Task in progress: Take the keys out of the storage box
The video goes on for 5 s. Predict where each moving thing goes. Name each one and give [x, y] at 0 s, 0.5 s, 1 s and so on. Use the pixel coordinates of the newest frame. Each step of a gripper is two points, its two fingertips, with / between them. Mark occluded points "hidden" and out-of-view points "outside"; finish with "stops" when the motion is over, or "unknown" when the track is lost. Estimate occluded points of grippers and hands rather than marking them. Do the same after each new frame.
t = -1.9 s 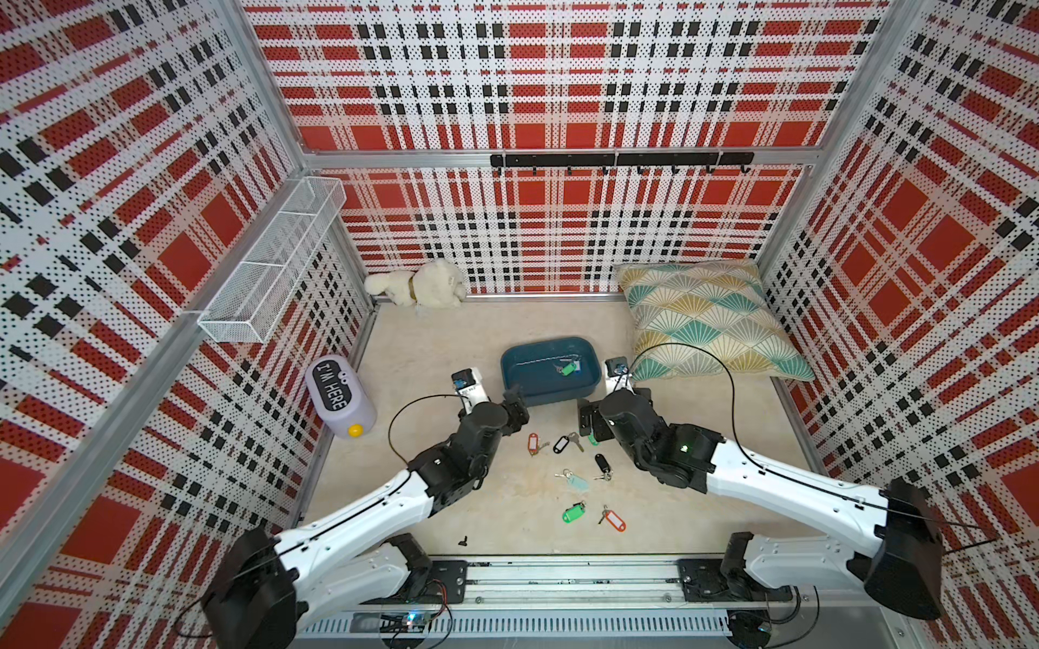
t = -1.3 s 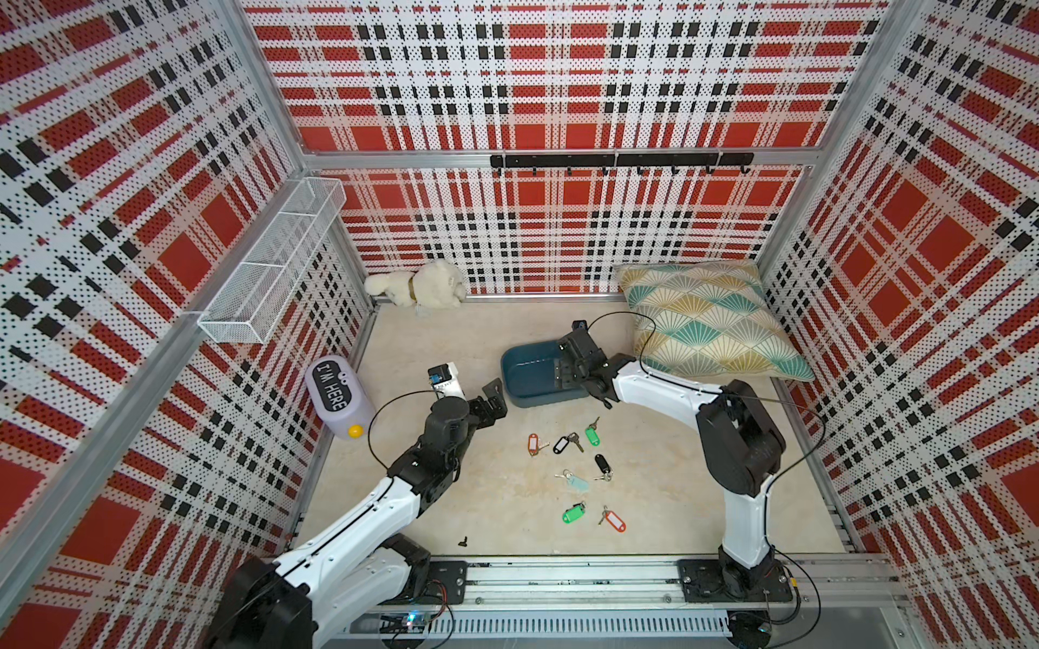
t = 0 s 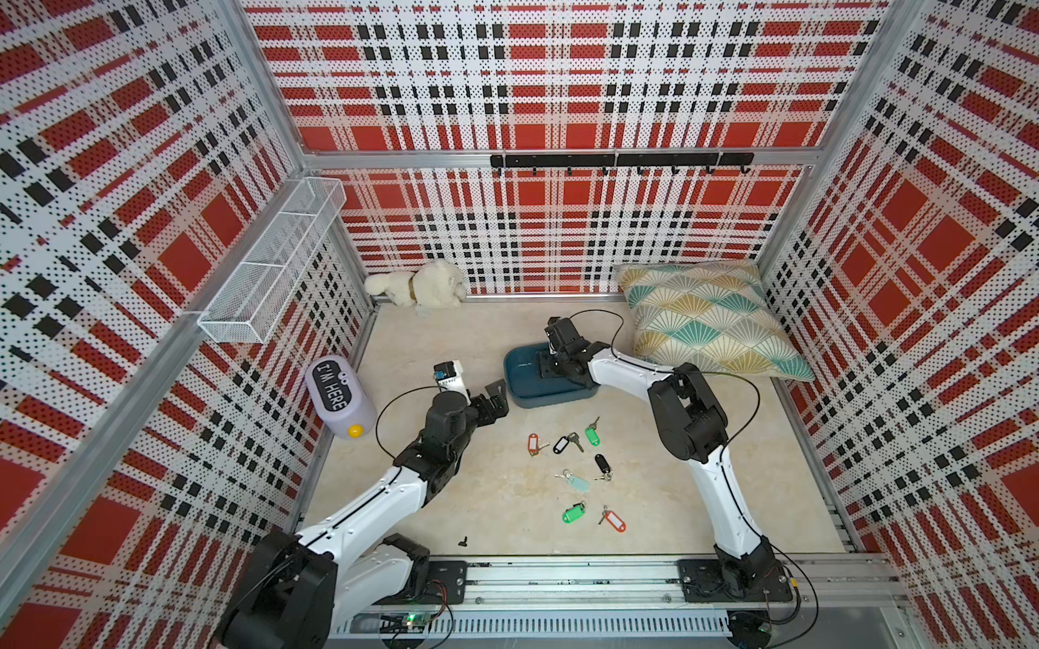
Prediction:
robot's right gripper: [535, 365]/[555, 364] [542, 354]/[565, 353] [551, 363]/[577, 364] [530, 362]/[554, 362] [542, 358]/[569, 357] [557, 354]/[584, 357] [547, 355]/[569, 357] [541, 355]/[551, 354] stops

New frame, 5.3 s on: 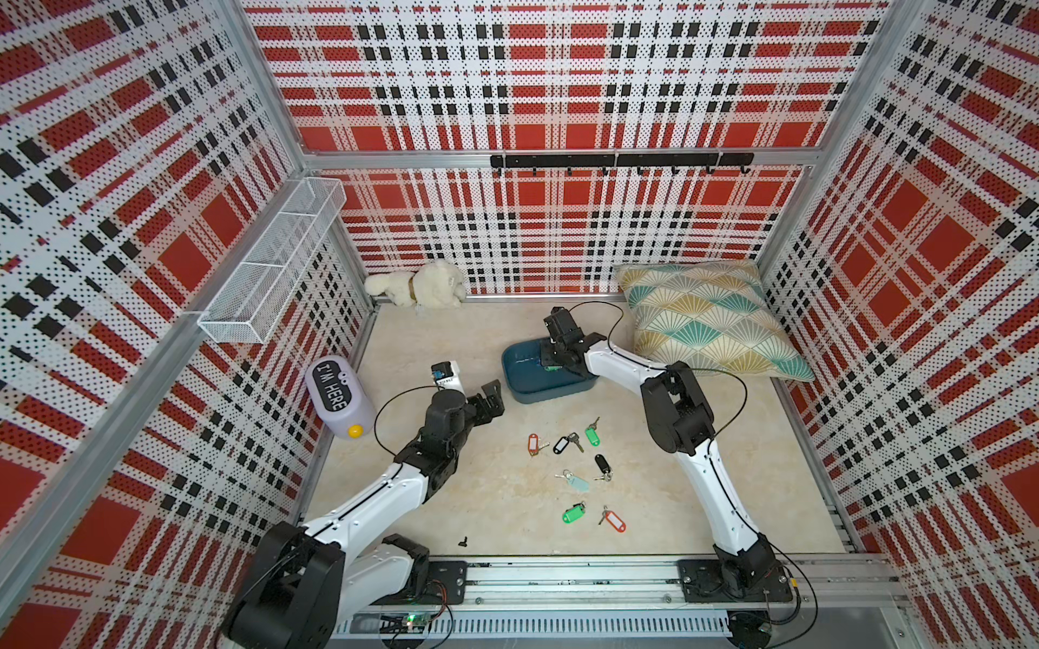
robot's left gripper: [462, 393]/[498, 383] [461, 393]/[497, 383] [461, 393]/[497, 382] [461, 391]/[496, 380] [466, 389]/[494, 376] [480, 396]/[507, 382] [487, 391]/[516, 378] [474, 391]/[506, 377] stops
robot's right gripper: [547, 352]/[550, 352] [549, 352]/[551, 352] [551, 345]/[554, 345] [552, 354]/[554, 354] [529, 469]/[530, 468] [539, 479]/[541, 477] [545, 480]/[549, 477] [538, 445]/[559, 427] [574, 356]/[602, 352] [581, 359]/[603, 357] [552, 374]/[571, 359]

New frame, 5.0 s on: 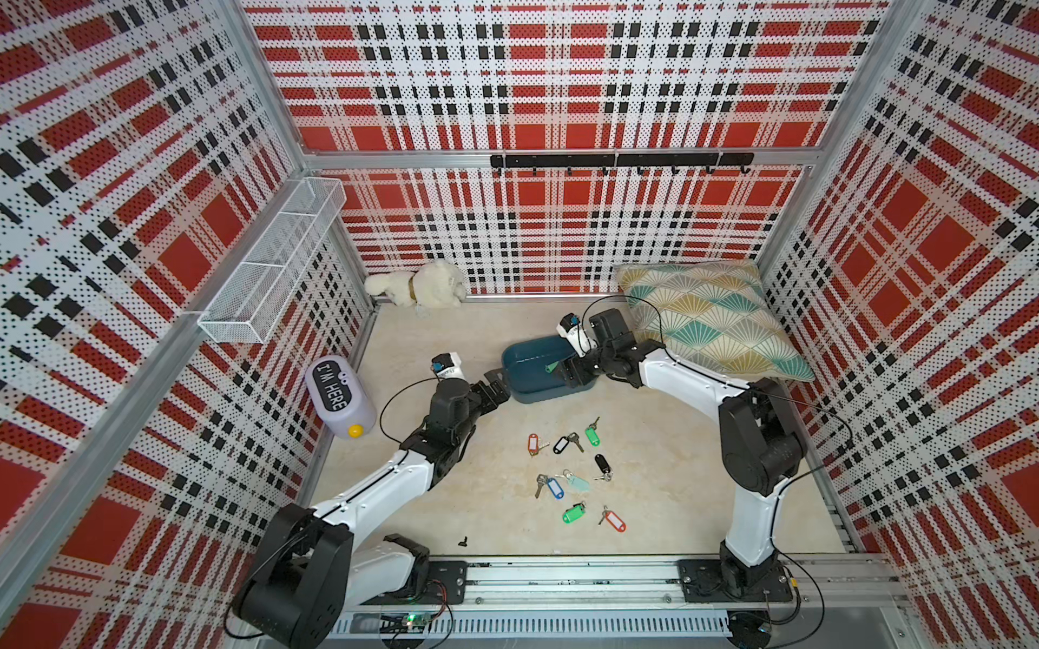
robot's left gripper: [473, 387]/[504, 371] [462, 394]/[493, 377] [460, 394]/[491, 377] [456, 396]/[488, 378] [453, 400]/[485, 382] [453, 402]/[485, 384] [460, 397]/[490, 380] [495, 360]/[525, 347] [515, 369]/[545, 360] [523, 376]/[553, 368] [517, 380]/[547, 371]
robot's right gripper: [555, 373]/[575, 359] [545, 396]/[557, 379] [544, 392]/[549, 384] [536, 368]/[538, 366] [534, 369]/[535, 368] [542, 384]/[544, 382] [550, 387]/[563, 375] [568, 374]/[590, 372] [571, 367]/[590, 367] [574, 366]/[589, 366] [580, 368]/[597, 367]

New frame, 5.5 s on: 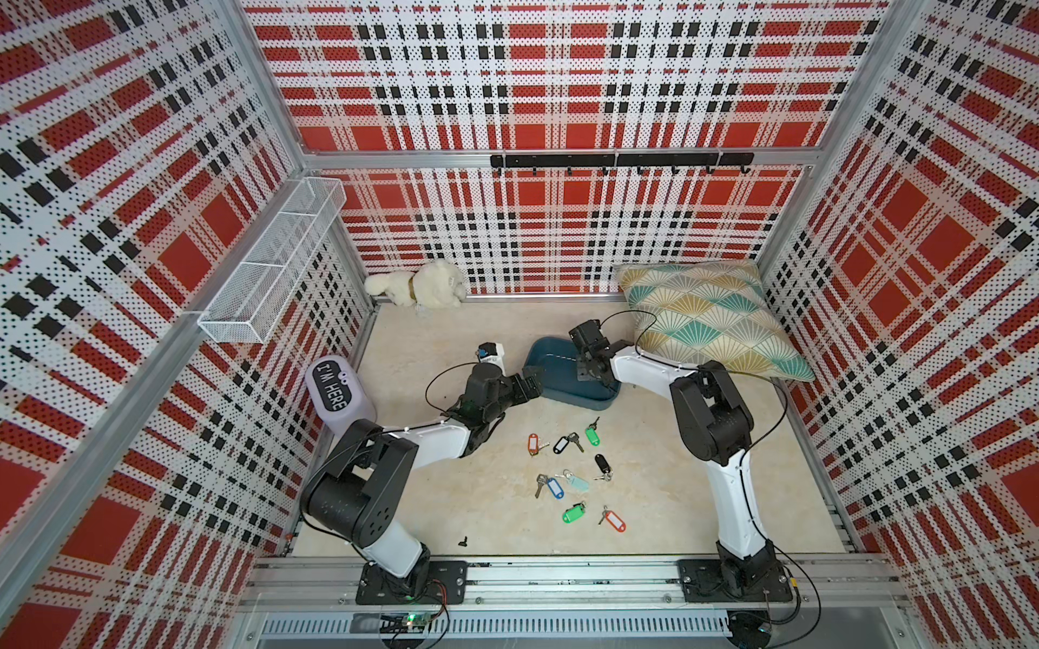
key with green tag: hidden hidden hidden hidden hidden [583, 372] [596, 396] [612, 411] hidden hidden hidden
robot's left gripper: [515, 381]/[545, 371] [515, 381]/[545, 372] [513, 381]/[543, 371] [508, 379]/[537, 369] [507, 382]/[536, 372] [524, 379]/[551, 384] [578, 402]/[599, 426] [615, 412]/[621, 418] [613, 414]/[615, 416] [577, 518]/[579, 519] [535, 516]/[537, 516]
robot's right gripper: [588, 367]/[601, 367] [589, 361]/[606, 360] [592, 363]/[606, 363] [594, 361]/[596, 361] [591, 339]/[593, 339] [576, 361]/[578, 361] [602, 387]/[603, 386] [612, 405]/[613, 404] [617, 406]/[642, 399] [666, 399]/[707, 401] [660, 402]/[703, 403]

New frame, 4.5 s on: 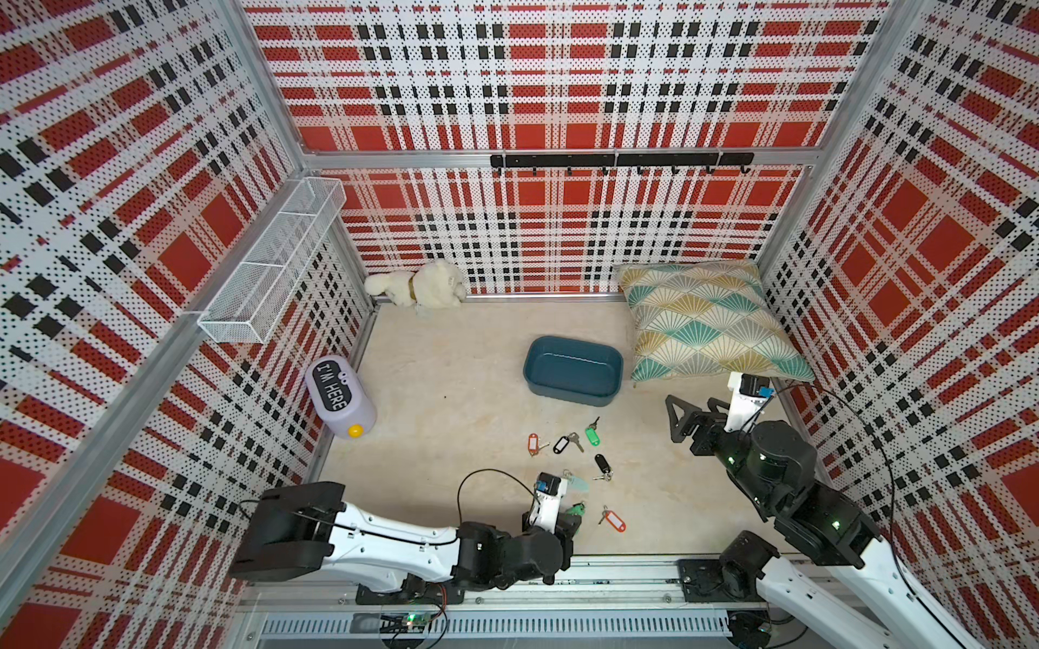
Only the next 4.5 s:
robot's left gripper: [577, 518]/[579, 519] [535, 516]/[537, 516] [541, 514]/[548, 513] [528, 500]/[558, 497] [449, 430]/[490, 410] [383, 422]/[424, 396] [386, 409]/[429, 395] [398, 391]/[438, 384] [402, 378]/[443, 372] [401, 378]/[442, 372]
robot's right gripper: [666, 399]/[707, 401] [660, 402]/[703, 403] [655, 400]/[700, 400] [656, 400]/[700, 400] [672, 404]/[721, 410] [706, 404]/[754, 419] [699, 400]/[744, 409] [678, 374]/[720, 375] stops

